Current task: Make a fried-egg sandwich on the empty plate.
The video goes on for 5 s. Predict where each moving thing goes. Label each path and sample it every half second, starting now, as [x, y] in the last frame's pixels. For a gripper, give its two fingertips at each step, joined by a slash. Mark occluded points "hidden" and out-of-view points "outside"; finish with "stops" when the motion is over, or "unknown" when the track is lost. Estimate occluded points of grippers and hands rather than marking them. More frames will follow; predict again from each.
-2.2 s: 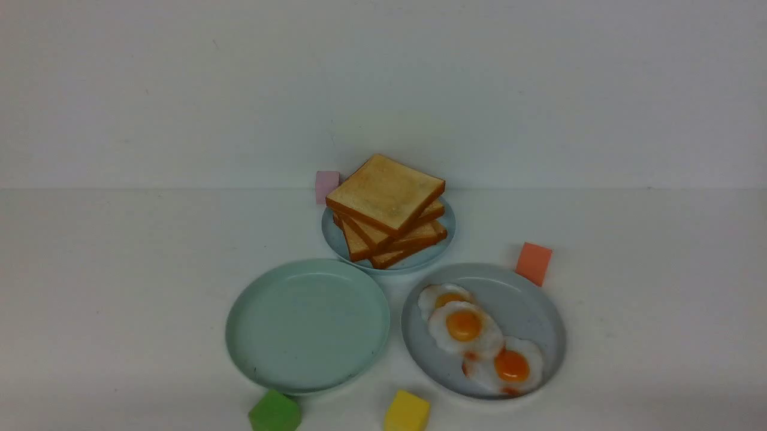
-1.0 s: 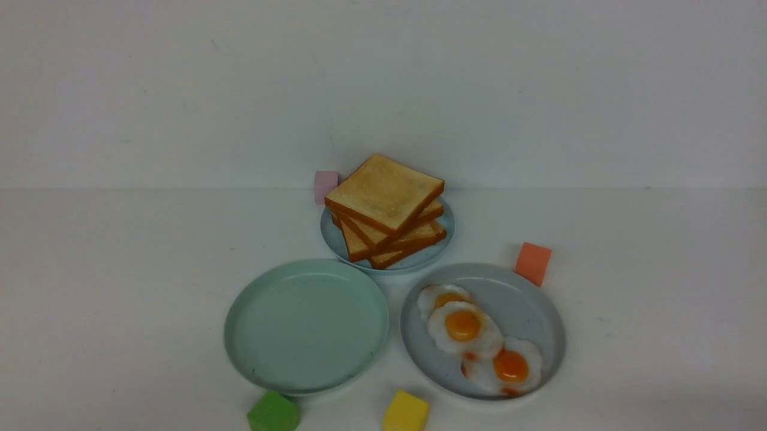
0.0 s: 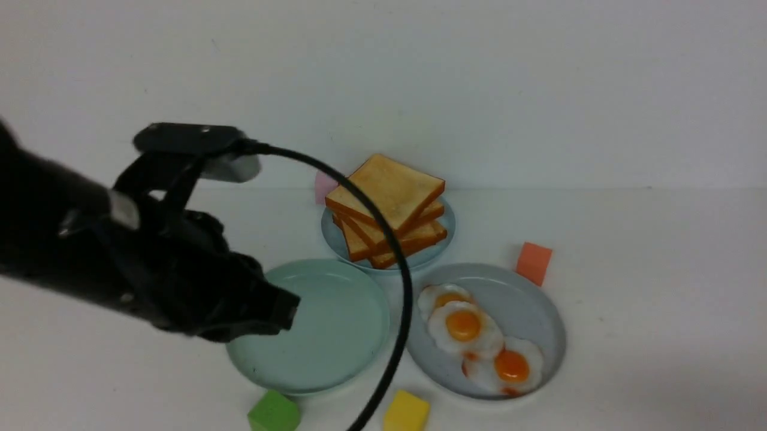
toast slice: [385, 193] [385, 193] [385, 193] [385, 193] [385, 195] [386, 195] [366, 175] [325, 239] [310, 303] [303, 308] [297, 323]
green plate: [308, 326] [308, 326] [308, 326] [308, 326] [308, 326] [307, 326] [304, 329] [304, 329] [304, 329] [294, 323] [291, 322]
robot's left gripper: [264, 317]/[274, 321] [378, 219]/[378, 219] [411, 200]/[421, 206] [397, 192]/[424, 208] [396, 201]/[422, 217] [404, 211]/[411, 214] [400, 170]/[404, 172] [324, 277]/[328, 281] [333, 306]/[337, 309] [324, 319]/[327, 323] [308, 313]/[331, 338]

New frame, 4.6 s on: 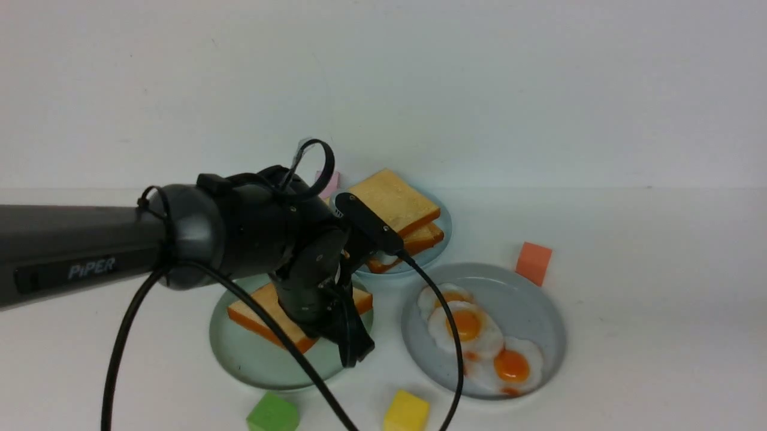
toast slice: [301, 310] [296, 326] stops
fried egg: [465, 329] [465, 329] [465, 329] [465, 329] [465, 329] [465, 329] [465, 329] [466, 328] [469, 326] [472, 325] [484, 317]
robot's left gripper: [322, 319]/[326, 324] [308, 311]/[334, 336] [360, 266]/[360, 266] [115, 381]/[115, 381] [102, 364]/[102, 364] [102, 364]/[102, 364] [105, 368]/[105, 368] stops
robot's right gripper: outside outside [669, 329]/[680, 324] [511, 350]/[529, 338] [447, 353]/[489, 304] [440, 366]/[474, 315] [430, 356]/[461, 308] [444, 351]/[478, 312] [448, 355]/[483, 320] [456, 352]/[484, 321] [491, 312]/[495, 306]

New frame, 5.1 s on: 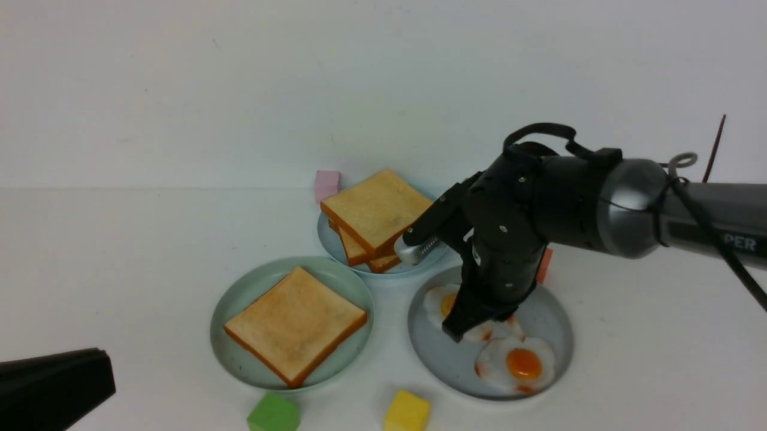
fried egg: [487, 315] [482, 262] hidden hidden [297, 322] [290, 323] [289, 324] hidden hidden [289, 324] [289, 324]
robot's left gripper: [105, 369]/[106, 370] [102, 377]/[103, 378] outside outside outside outside outside [169, 361]/[172, 362] [384, 285]/[384, 285] [406, 230]/[413, 235] [380, 228]/[407, 250]
robot's right gripper: [490, 311]/[495, 305] [476, 266]/[480, 260] [304, 277]/[308, 270] [300, 299]/[304, 291] [303, 303]/[306, 296] [297, 315]/[309, 287] [271, 274]/[319, 223] [531, 258]/[533, 256] [743, 297]/[743, 297] outside outside

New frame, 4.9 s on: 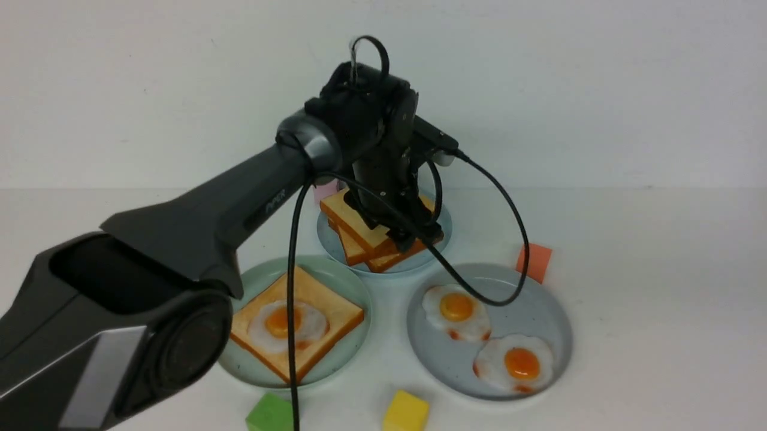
toast slice: [379, 213] [379, 211] [370, 178] [329, 195] [286, 295] [290, 310] stops
robot's left gripper: [380, 224]/[407, 246] [387, 236]/[392, 240] [390, 177]/[394, 180] [335, 245]/[339, 248] [290, 318]/[293, 320] [298, 334]/[301, 337] [295, 340]/[303, 348] [289, 332]/[322, 350] [214, 241]/[214, 241] [117, 390]/[117, 390] outside

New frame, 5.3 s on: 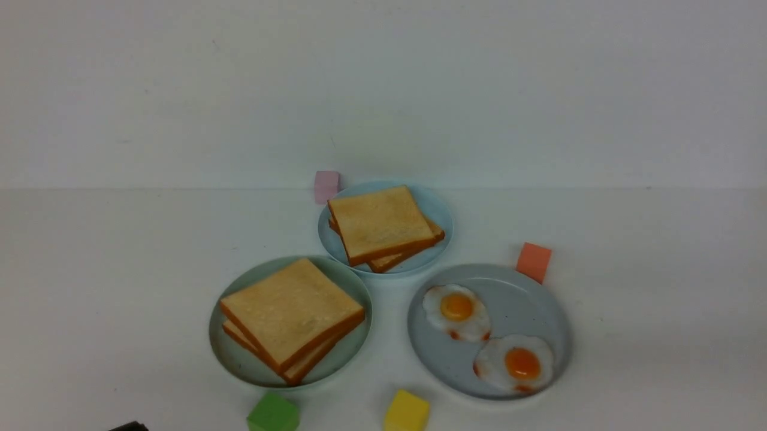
robot's left gripper: outside outside outside outside [129, 420]/[129, 420] outside outside stops

